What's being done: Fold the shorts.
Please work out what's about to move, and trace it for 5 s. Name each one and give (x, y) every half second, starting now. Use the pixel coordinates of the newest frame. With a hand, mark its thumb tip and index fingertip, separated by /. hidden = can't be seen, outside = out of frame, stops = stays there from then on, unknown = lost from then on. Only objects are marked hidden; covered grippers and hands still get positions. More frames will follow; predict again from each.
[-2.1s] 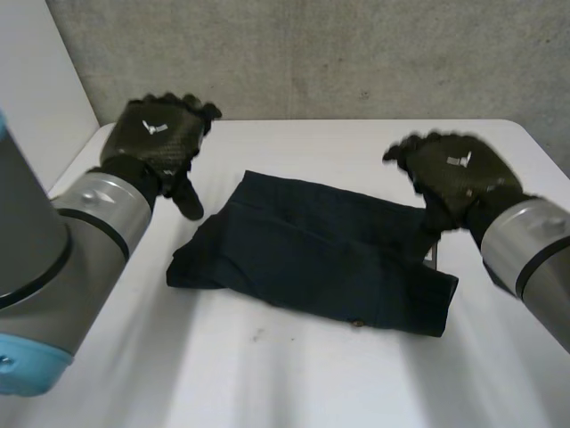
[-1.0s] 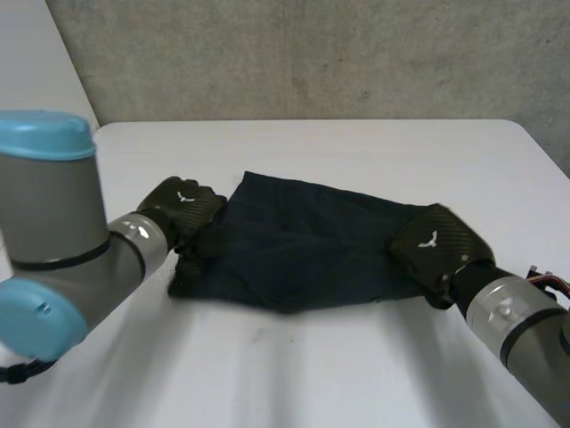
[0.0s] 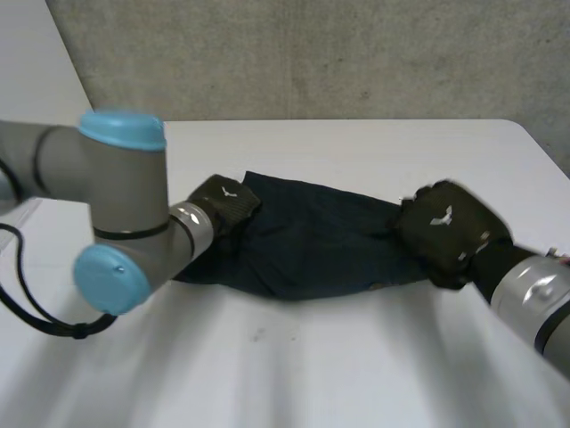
dark shorts: (303, 243) (301, 255) (299, 267) (300, 245) (298, 177) (291, 152) (295, 201) (281, 45) (283, 158) (285, 272) (285, 294)
left robot hand: (232, 250)/(255, 214) (230, 274)/(253, 237) (228, 298)/(251, 261) (210, 248)/(230, 213) (185, 152)/(201, 120) outside (184, 153)/(198, 129) outside outside (189, 272)/(223, 214) (216, 219)/(245, 175)
right robot hand: (417, 260)/(394, 227) (419, 274)/(396, 242) (422, 288)/(399, 257) (431, 241)/(412, 209) (443, 156)/(429, 125) outside (395, 160)/(380, 136) outside outside (414, 339)/(395, 317) (411, 332)/(392, 309)

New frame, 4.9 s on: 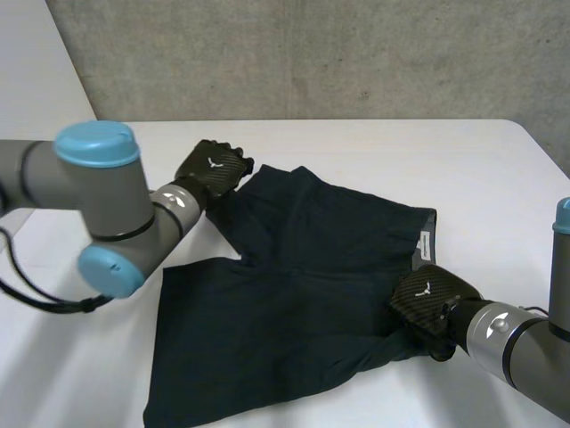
dark shorts: (285, 294) (285, 294) (285, 294) (284, 294) (279, 294) (283, 285) (296, 272) (312, 317) (330, 252) (338, 255) (334, 251)
left robot hand: (218, 214)/(250, 165) (207, 239)/(223, 216) (199, 235)/(221, 183) (199, 226)/(213, 200) (187, 229)/(207, 181) (198, 344)/(220, 298) (187, 355)/(207, 308) (174, 343)/(205, 301) (242, 192)/(258, 168) (265, 190)/(288, 130) (239, 266)/(265, 189)
right robot hand: (411, 332)/(392, 309) (411, 332)/(392, 309) (411, 332)/(391, 309) (411, 332)/(390, 309) (408, 330)/(387, 307) (418, 312)/(398, 279) (427, 299)/(403, 263) (454, 358)/(434, 328) (445, 227)/(428, 200) (445, 223)/(429, 152) (447, 303)/(438, 254)

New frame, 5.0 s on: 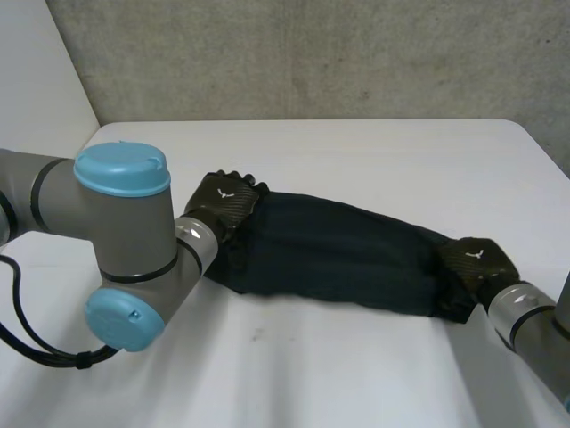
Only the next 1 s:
dark shorts: (334, 251) (332, 257) (329, 265)
left robot hand: (239, 266)/(265, 189) (224, 251)/(251, 167) (256, 223)/(280, 135)
right robot hand: (447, 303)/(438, 254) (341, 265)/(338, 218) (344, 238)/(323, 177)

